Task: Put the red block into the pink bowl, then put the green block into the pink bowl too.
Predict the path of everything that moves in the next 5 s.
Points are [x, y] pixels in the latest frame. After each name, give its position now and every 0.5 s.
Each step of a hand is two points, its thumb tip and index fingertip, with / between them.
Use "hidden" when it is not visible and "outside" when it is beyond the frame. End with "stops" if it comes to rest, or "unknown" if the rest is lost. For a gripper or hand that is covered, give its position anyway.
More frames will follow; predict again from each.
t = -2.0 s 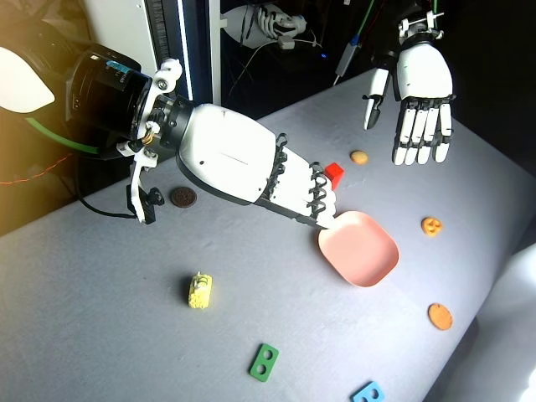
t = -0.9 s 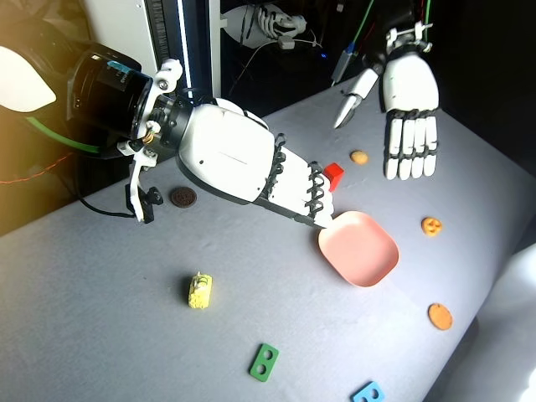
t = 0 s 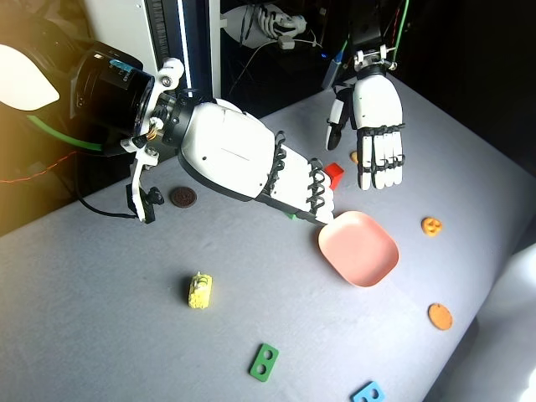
right robot hand: [327, 149]/[364, 188] [324, 154]/[360, 195] [320, 160]/[357, 200] [315, 165]/[356, 205] [316, 169]/[363, 210] [319, 171]/[366, 210] [322, 171]/[363, 209] [324, 171]/[360, 209] [323, 171]/[354, 205] [322, 172]/[348, 201] [320, 172]/[346, 198]

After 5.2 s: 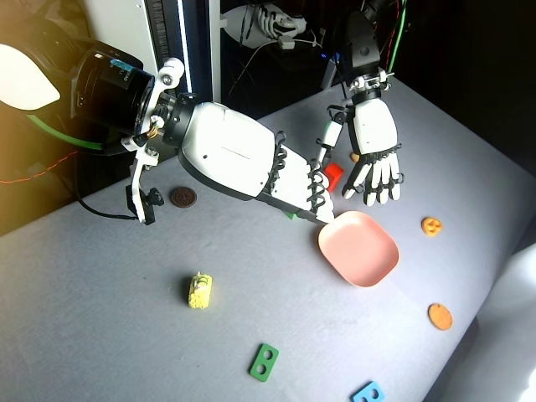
red block: [332, 177] [341, 181] [350, 186] [362, 202] [375, 220] [390, 230] [394, 230] [387, 234] [380, 243] stops
left robot hand: [281, 160]/[324, 180] [281, 160]/[324, 180] [281, 160]/[325, 180] [281, 159]/[325, 180] [281, 160]/[325, 181] [281, 161]/[324, 182] [280, 161]/[323, 182] [279, 161]/[322, 183] [279, 162]/[322, 183] [298, 165]/[340, 194] [304, 170]/[346, 197]
right robot hand: [319, 172]/[346, 197] [329, 174]/[352, 196] [340, 177]/[358, 195] [352, 192]/[370, 212] [365, 210]/[384, 231] [379, 220]/[400, 240] [382, 221]/[404, 240] [380, 221]/[405, 244] [379, 221]/[423, 258] [389, 195]/[451, 233] [374, 160]/[420, 201]

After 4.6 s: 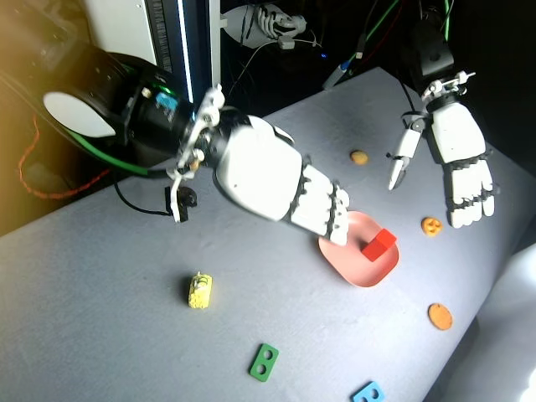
left robot hand: [303, 166]/[344, 197] [305, 171]/[347, 198] [303, 173]/[349, 199] [302, 179]/[344, 203] [301, 185]/[340, 207] [299, 189]/[336, 210] [296, 192]/[333, 211] [293, 194]/[331, 213] [290, 198]/[324, 214] [286, 203]/[317, 214] [289, 203]/[314, 215]
right robot hand: [391, 188]/[456, 226] [369, 153]/[410, 195] [353, 128]/[386, 173] [347, 125]/[378, 171] [342, 122]/[371, 168] [340, 120]/[367, 167] [342, 121]/[368, 167] [343, 121]/[369, 167] [345, 122]/[370, 167] stops

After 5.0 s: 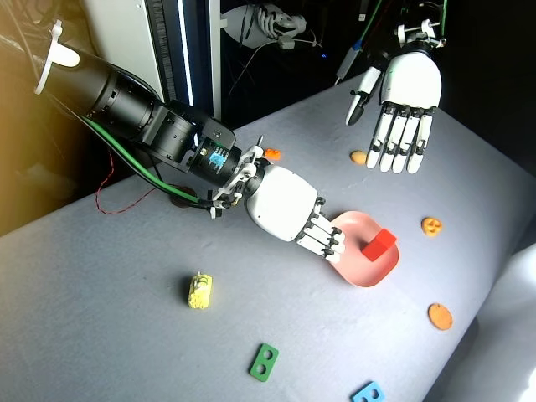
left robot hand: [289, 203]/[314, 215] [291, 203]/[315, 214] [312, 201]/[336, 209] [333, 206]/[359, 212] [354, 222]/[380, 224] [361, 231]/[386, 233] [361, 238]/[387, 241] [359, 241]/[390, 246] [359, 236]/[408, 241] [367, 220]/[430, 250] [347, 169]/[402, 186]

